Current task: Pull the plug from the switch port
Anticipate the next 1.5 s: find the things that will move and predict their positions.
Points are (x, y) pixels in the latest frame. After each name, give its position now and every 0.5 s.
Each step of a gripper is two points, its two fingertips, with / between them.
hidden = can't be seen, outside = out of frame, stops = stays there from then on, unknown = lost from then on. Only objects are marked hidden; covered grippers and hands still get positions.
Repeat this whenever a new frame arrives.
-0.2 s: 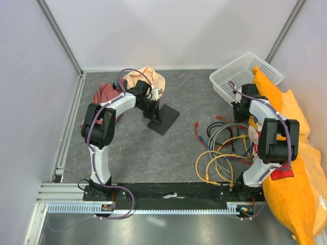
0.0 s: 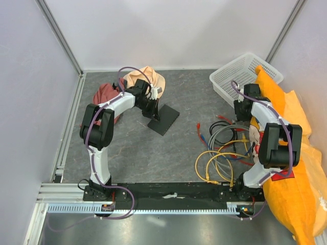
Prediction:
robot's left gripper: (160, 120)/(160, 120) (156, 111)/(161, 112) (138, 90)/(152, 94) (129, 91)/(144, 95)
robot's right gripper: (237, 120)/(243, 120) (202, 110)/(214, 104) (188, 91)/(203, 84) (181, 91)/(196, 85)

